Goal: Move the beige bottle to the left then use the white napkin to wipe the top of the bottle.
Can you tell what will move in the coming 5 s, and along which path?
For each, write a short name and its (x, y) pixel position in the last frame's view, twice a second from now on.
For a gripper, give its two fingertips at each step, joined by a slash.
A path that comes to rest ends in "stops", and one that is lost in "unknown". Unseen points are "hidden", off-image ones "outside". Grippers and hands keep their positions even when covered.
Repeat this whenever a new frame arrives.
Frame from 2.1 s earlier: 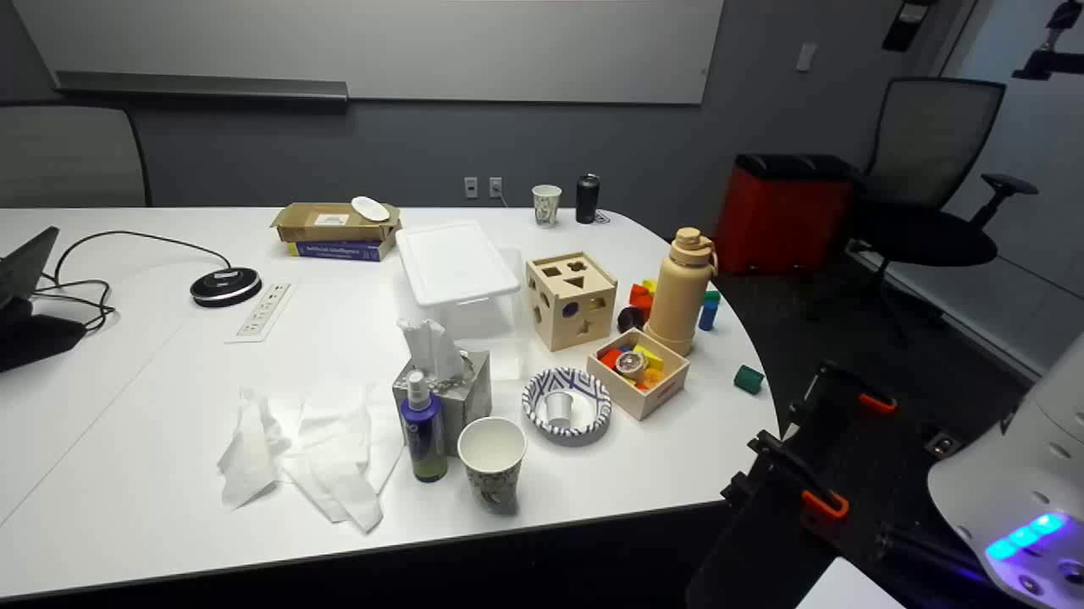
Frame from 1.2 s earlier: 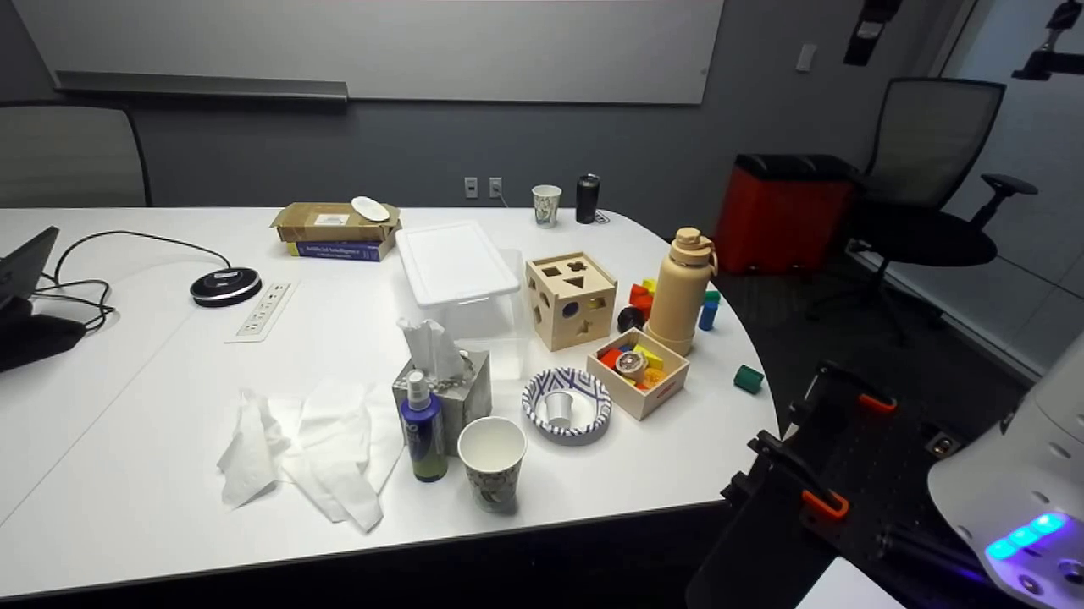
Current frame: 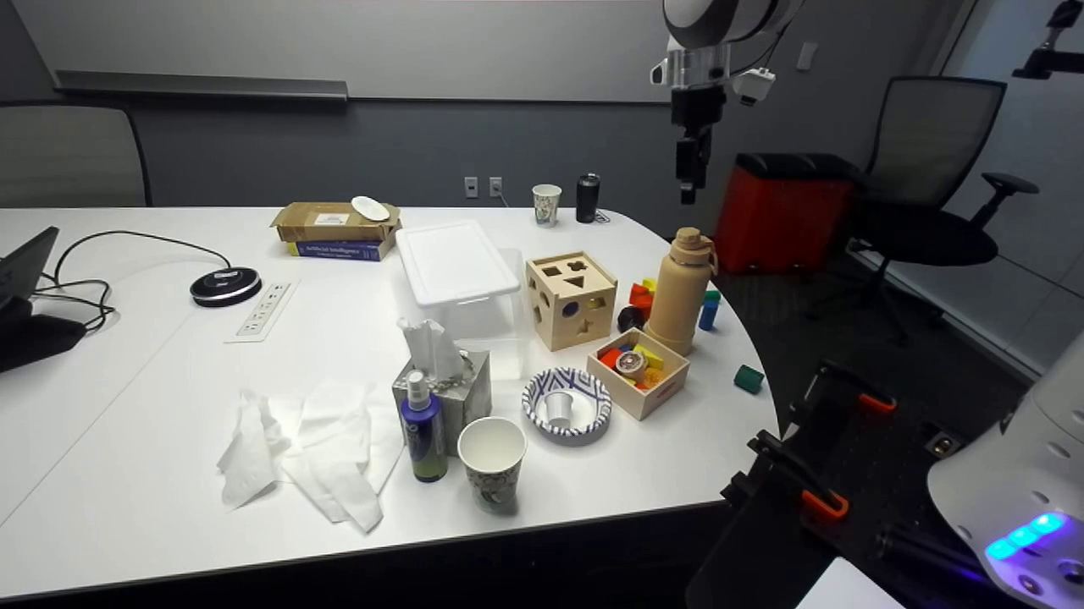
gripper: (697, 188)/(688, 203) (705, 211)/(695, 227) (696, 227)/(689, 242) (693, 235)/(690, 244) (695, 233)/(689, 243) (695, 234)/(683, 244) (697, 235)/(681, 244) (699, 236)/(678, 242) (699, 237)/(676, 241) (704, 241)/(676, 244) (720, 237)/(670, 245)

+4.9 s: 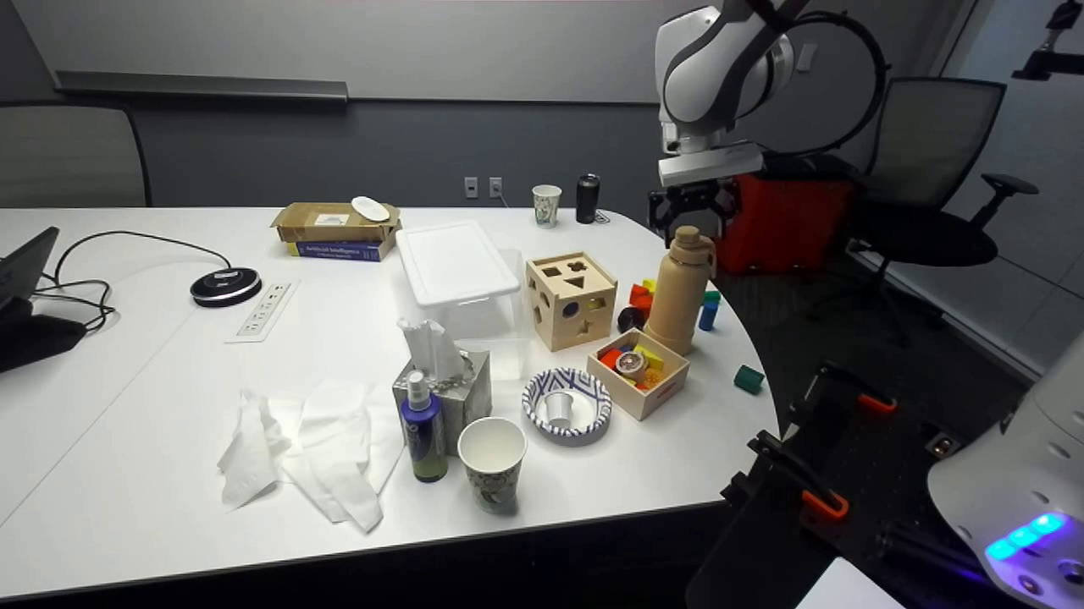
gripper: (719, 238)/(670, 246) (732, 216)/(685, 230) (746, 201)/(716, 220) (727, 214)/(720, 235) (701, 209)/(714, 230) (689, 218)/(702, 239) (691, 230)/(700, 249) (686, 233)/(692, 253) stops

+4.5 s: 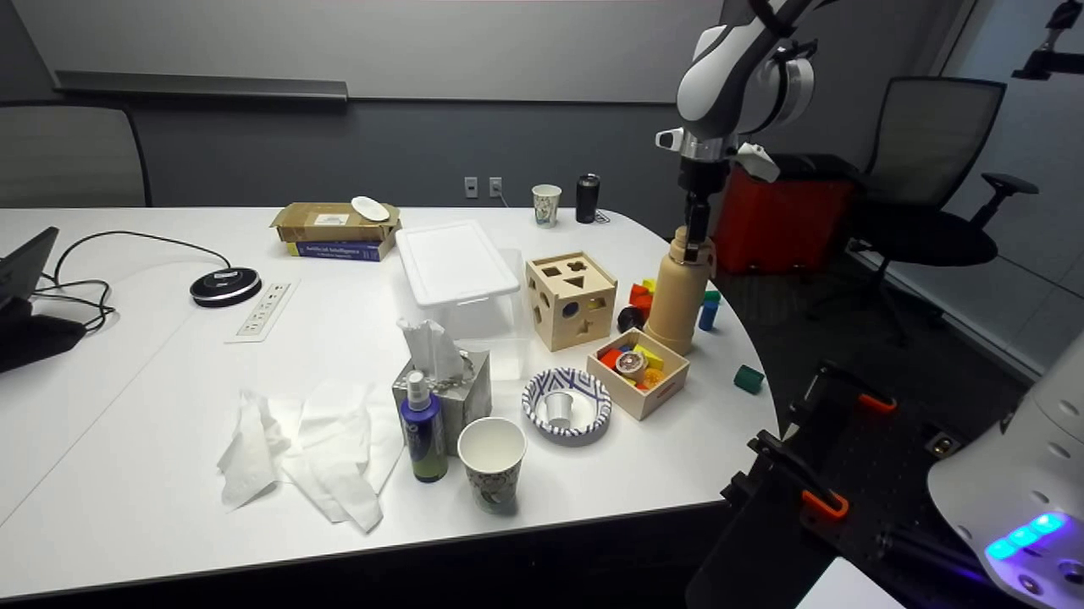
beige bottle: (679, 294) (679, 294) (679, 294) (675, 293) (667, 283) (675, 267) (679, 296) (680, 337) (676, 375) (644, 393) (640, 394)
gripper: (688, 239)/(691, 259) (686, 239)/(688, 259) (686, 242)/(687, 258) (684, 242)/(685, 258) (674, 229)/(675, 245) (682, 208)/(683, 225) (693, 206)/(701, 225) (688, 262)/(705, 285) (671, 300)/(692, 330) (646, 323)/(663, 356) (641, 311)/(660, 352)

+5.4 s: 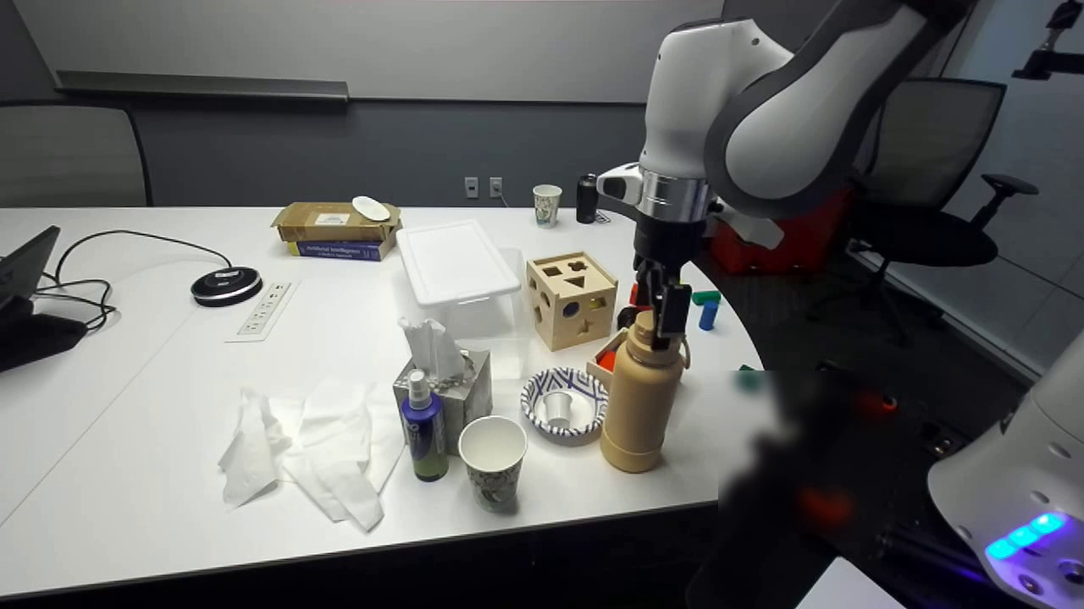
white napkin: (432, 350) (432, 350) (432, 350) (432, 350) (432, 350) (433, 351) (435, 352) (433, 351) (415, 333) (397, 302) (444, 284)
grey tissue box: (444, 401) (444, 401) (444, 401) (444, 401) (444, 401) (444, 401) (444, 401) (444, 400) (427, 398) (415, 398) (415, 398)
gripper: (641, 305)/(657, 345) (635, 296)/(647, 334) (606, 292)/(616, 331) (596, 287)/(604, 326) (504, 262)/(507, 303) (429, 317)/(431, 360) (401, 342)/(401, 361) (395, 362)/(395, 362) (374, 327)/(374, 327) (350, 275)/(350, 276) (400, 243)/(400, 243)

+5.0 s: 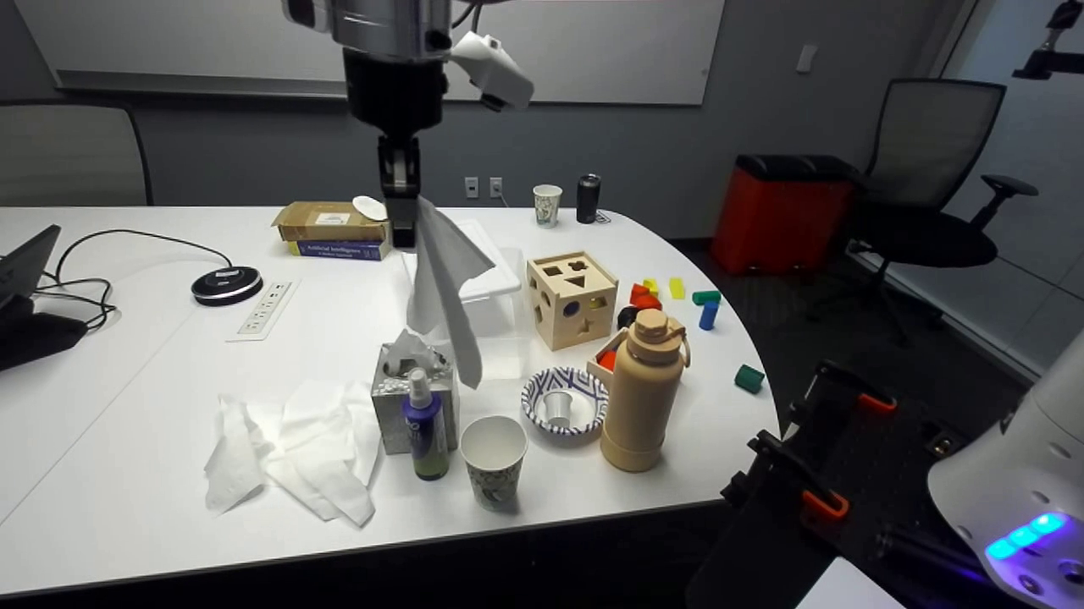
white napkin: (444, 284) (591, 310) (619, 322) (638, 333) (657, 336) (676, 332) (667, 310) (617, 295) (561, 361) (580, 419) (621, 365)
gripper: (400, 243)/(400, 243) (558, 267)/(558, 267) (618, 279)/(618, 279) (654, 290)/(654, 290) (705, 310)/(705, 311) (708, 305)/(708, 305) (664, 271)/(664, 272) (597, 276)/(596, 277) (530, 342)/(530, 343) (577, 376)/(577, 377) (672, 303)/(672, 303)

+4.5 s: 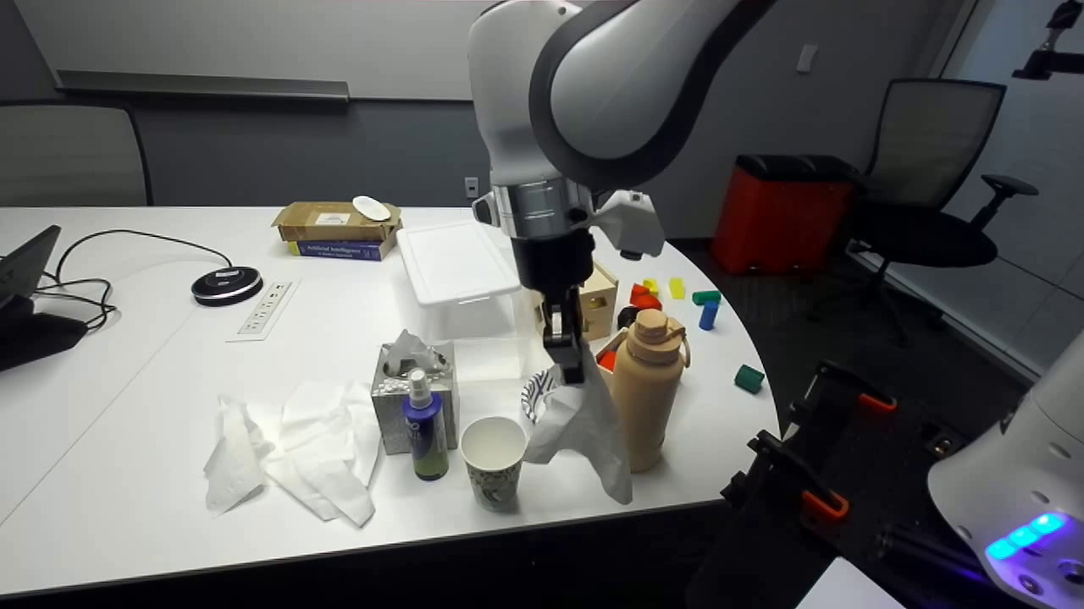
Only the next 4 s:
white napkin: (578, 423) (618, 369) (659, 315) (653, 276) (539, 264) (420, 276) (307, 321) (274, 352) (315, 404)
gripper: (570, 380)/(570, 381) (668, 305)/(668, 306) (703, 268)/(703, 269) (633, 247)/(633, 247) (510, 219)/(510, 219) (359, 232)/(359, 232) (219, 274)/(219, 274) (194, 302)/(194, 303) (278, 349)/(283, 381)

